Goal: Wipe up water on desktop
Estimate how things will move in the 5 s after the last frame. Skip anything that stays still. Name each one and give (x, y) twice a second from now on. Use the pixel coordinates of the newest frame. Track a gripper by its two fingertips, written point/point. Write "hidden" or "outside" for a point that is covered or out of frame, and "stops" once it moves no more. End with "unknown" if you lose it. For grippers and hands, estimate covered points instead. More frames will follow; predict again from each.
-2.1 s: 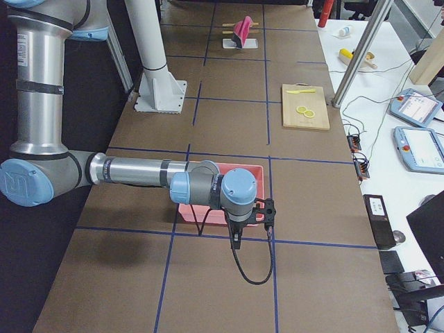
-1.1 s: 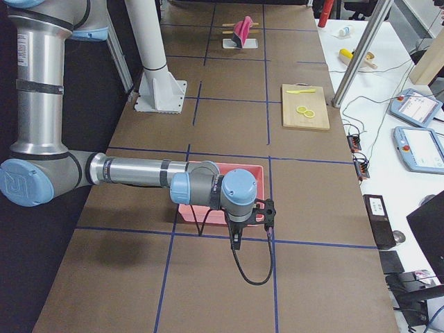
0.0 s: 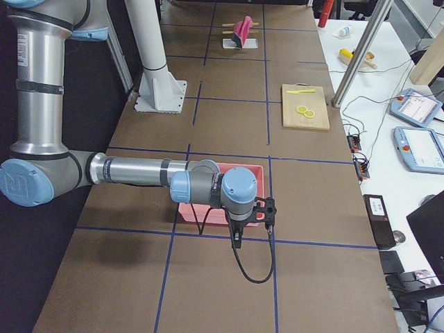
pink and grey cloth: (242, 31) (242, 31) (242, 31) (242, 31) (242, 31) (242, 31) (243, 28) (245, 22) (251, 19) (258, 15) (263, 26)
robot's left gripper: outside/(248, 2) (244, 9)/(246, 12) (242, 15)/(245, 18) (241, 21)/(243, 24) (240, 22)/(242, 25) (241, 22)/(242, 24) (243, 20)/(243, 20) (245, 14)/(245, 14) (251, 2)/(251, 2) outside (263, 16)/(263, 16)
robot's right gripper: (238, 216)/(237, 241) (238, 215)/(237, 241) (238, 216)/(237, 241) (238, 216)/(237, 242) (238, 216)/(237, 242) (239, 216)/(237, 242) (238, 216)/(237, 242) (239, 216)/(238, 241) (245, 207)/(246, 232) (257, 183)/(262, 207) (275, 142)/(282, 163)

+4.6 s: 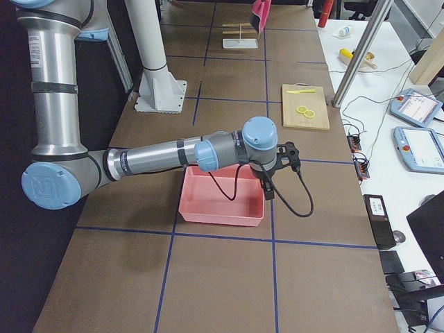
pink and grey cloth: (260, 14) (264, 31) (266, 41) (265, 50) (257, 61) (251, 68) (247, 72) (245, 75) (244, 75) (242, 76) (240, 79)
robot's left gripper: (261, 2)/(262, 2) (265, 20)/(265, 20) (268, 36)/(268, 36) (266, 41)/(267, 40) (257, 50)/(258, 50) (253, 56)/(253, 56) (248, 61)/(248, 60) (246, 63)/(247, 63) (246, 64)/(246, 64) (245, 64)/(247, 64) (243, 62)/(250, 60)
robot's right gripper: (262, 171)/(268, 195) (277, 133)/(285, 152) (272, 103)/(282, 118) (260, 81)/(271, 94) (244, 76)/(255, 85) (236, 73)/(247, 81) (234, 72)/(245, 80) (233, 72)/(244, 80) (238, 74)/(241, 77) stops

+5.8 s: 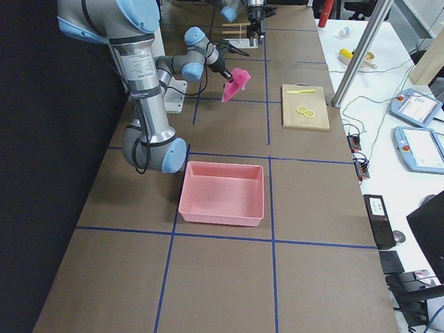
pink and grey cloth: (236, 83) (235, 95) (234, 106) (232, 121) (231, 134) (228, 130) (225, 125) (222, 121) (220, 117) (217, 112) (224, 120)
robot's left gripper: (251, 47)/(259, 45) (253, 24)/(258, 26) (250, 13)/(252, 18) outside/(246, 5) outside outside outside outside outside outside outside
robot's right gripper: (232, 81)/(232, 81) (233, 89)/(234, 90) (232, 101)/(233, 101) (230, 113)/(231, 114) (233, 131)/(233, 131) (233, 136)/(233, 136) (229, 125)/(229, 126) (222, 116)/(222, 116) (218, 110)/(219, 110) (218, 109)/(218, 109) (229, 115)/(229, 115)

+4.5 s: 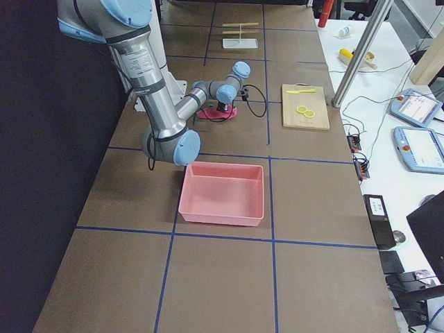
pink and grey cloth: (217, 112) (224, 120) (232, 129) (239, 137) (230, 130) (221, 122) (219, 120) (233, 127) (242, 128) (246, 121) (234, 149)
robot's right gripper: (218, 109)/(218, 109) (229, 115)/(229, 115) (238, 126)/(238, 126) (235, 134)/(235, 135) (224, 128)/(224, 129) (210, 115)/(210, 116) (213, 112)/(213, 113) (229, 122)/(229, 123) (240, 125)/(240, 126) (241, 116)/(241, 117) (233, 143)/(233, 143)

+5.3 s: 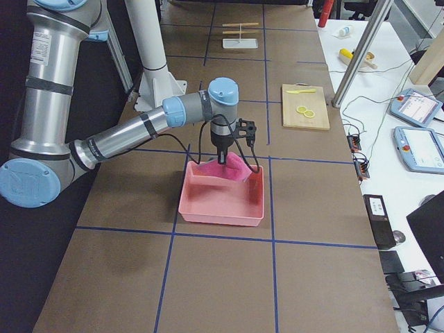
pink and grey cloth: (226, 169) (225, 180) (224, 191) (223, 201) stops
robot's right gripper: (222, 164)/(222, 164) (219, 170)/(219, 175) (225, 166)/(224, 184) (227, 187)/(230, 210) (232, 217)/(237, 241) (234, 219)/(238, 244) (236, 213)/(236, 239) (236, 213)/(235, 239) stops

